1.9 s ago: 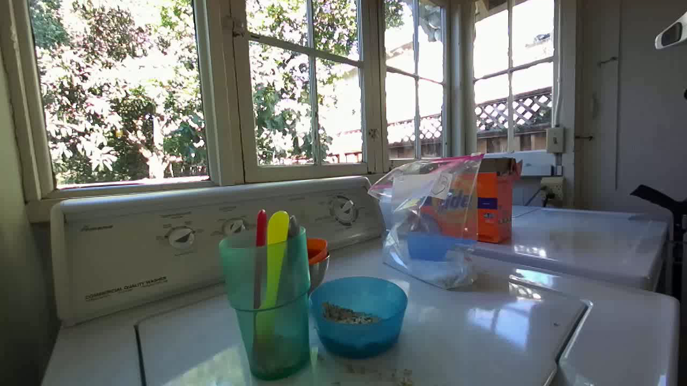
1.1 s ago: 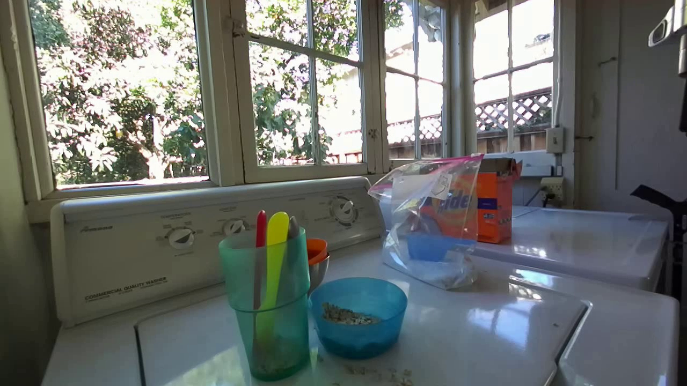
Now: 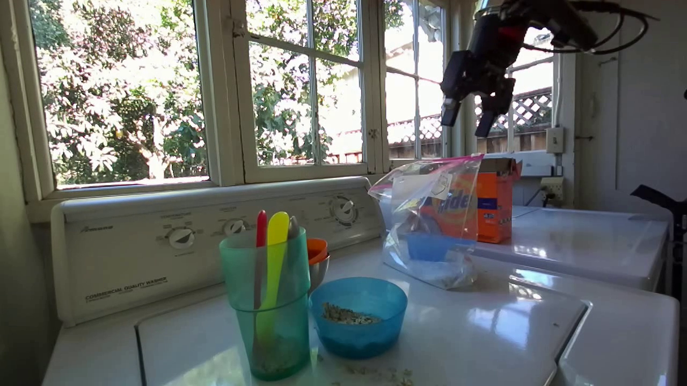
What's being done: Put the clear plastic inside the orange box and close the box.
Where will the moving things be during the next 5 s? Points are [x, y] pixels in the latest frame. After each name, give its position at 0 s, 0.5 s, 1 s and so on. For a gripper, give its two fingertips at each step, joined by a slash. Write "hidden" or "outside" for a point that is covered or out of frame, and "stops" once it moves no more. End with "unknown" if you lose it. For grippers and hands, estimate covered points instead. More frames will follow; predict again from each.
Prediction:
clear plastic zip bag: [430, 219] [430, 219] [430, 219] [430, 219] [430, 219] [430, 219] [428, 220] [434, 215] [439, 210] [444, 185] [450, 160]
gripper: [479, 137]/[448, 126] [442, 160]/[413, 154] [466, 170]/[435, 164] [457, 182]/[424, 171] [451, 183]/[418, 172] [432, 185]/[401, 175] [408, 197]/[390, 193] [398, 193]/[398, 193] [419, 175]/[418, 175] [421, 122]/[420, 122] [422, 103]/[421, 103]

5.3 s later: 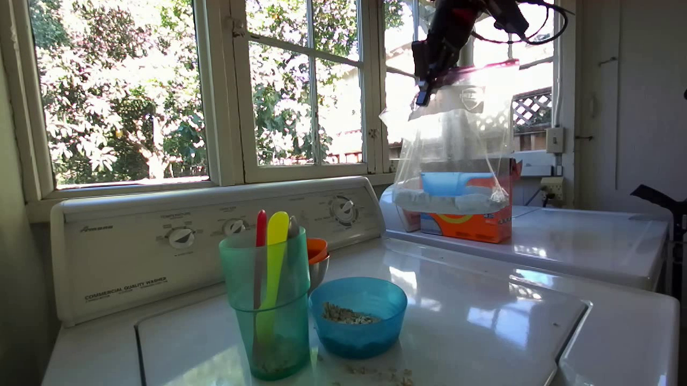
clear plastic zip bag: [453, 143] [436, 124] [420, 106] [421, 96] [426, 91] [435, 110] [438, 110] [443, 105] [449, 99] [455, 93] [467, 100]
gripper: [421, 106]/[420, 105] [404, 90]/[404, 90] [402, 72]/[401, 72] [412, 53]/[411, 53] [412, 57]/[412, 56] [422, 77]/[422, 77] [428, 76]/[428, 76] [423, 60]/[423, 60] [436, 51]/[436, 52] [446, 61]/[446, 61] [452, 71]/[452, 71]

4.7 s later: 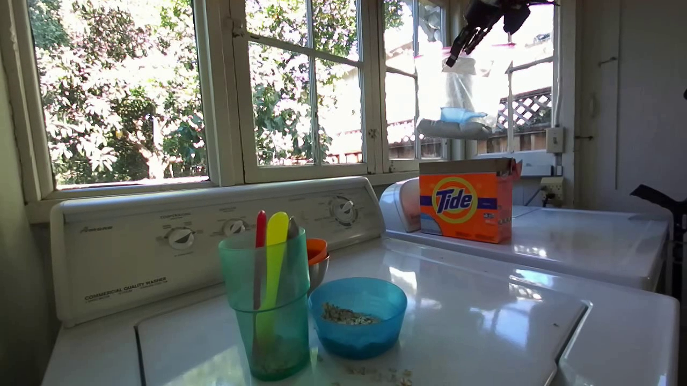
clear plastic zip bag: [457, 94] [470, 102] [472, 112] [465, 112] [459, 113] [454, 113] [454, 111] [456, 109] [458, 113] [458, 119] [459, 125]
gripper: [449, 65]/[449, 65] [453, 74]/[453, 74] [455, 84]/[455, 84] [456, 88]/[456, 88] [447, 84]/[446, 84] [446, 87]/[446, 87] [442, 80]/[442, 80] [445, 78]/[445, 78] [448, 85]/[448, 85] [448, 88]/[448, 88] [445, 96]/[445, 96]

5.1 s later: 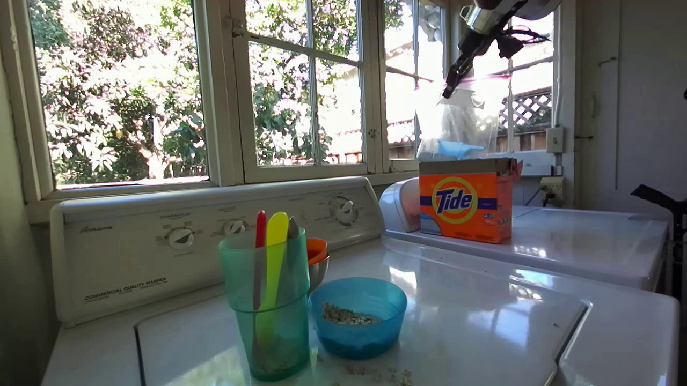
clear plastic zip bag: [459, 125] [464, 138] [470, 137] [480, 124] [476, 149] [475, 167] [479, 177] [483, 187] stops
gripper: [445, 97]/[445, 97] [457, 108]/[457, 108] [461, 105]/[461, 105] [468, 92]/[468, 93] [461, 118]/[461, 118] [463, 149]/[463, 149] [477, 173]/[477, 173] [478, 177]/[477, 178] [481, 120]/[473, 124] [502, 103]/[483, 109] [520, 111]/[497, 116]

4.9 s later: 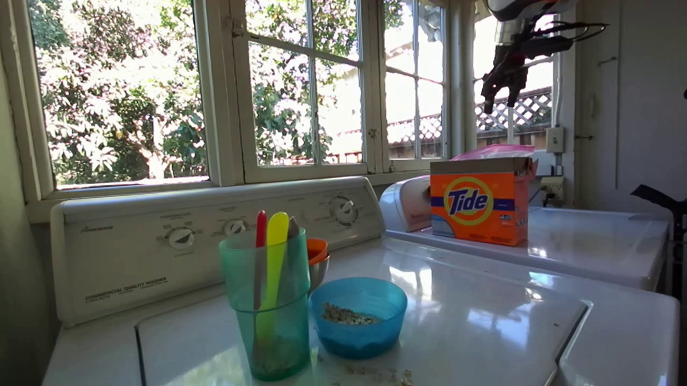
gripper: [509, 107]/[488, 113] [552, 100]/[526, 104] [550, 74]/[524, 73] [551, 72]/[525, 70] [555, 75]/[529, 71] [571, 82]/[547, 77] [592, 99]/[570, 92] [593, 139]/[571, 133] [585, 150]/[562, 141] [594, 154]/[559, 145] [588, 152]/[549, 145]

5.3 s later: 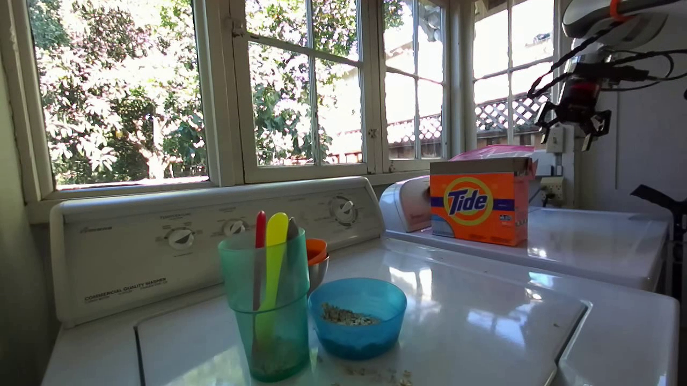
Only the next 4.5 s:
gripper: [583, 151]/[545, 144] [576, 159]/[538, 152] [559, 176]/[527, 163] [554, 170]/[526, 155] [542, 169]/[518, 151] [546, 178]/[522, 159] [541, 184]/[517, 164] [538, 184]/[513, 164] [538, 173]/[520, 151] [553, 165]/[533, 150]

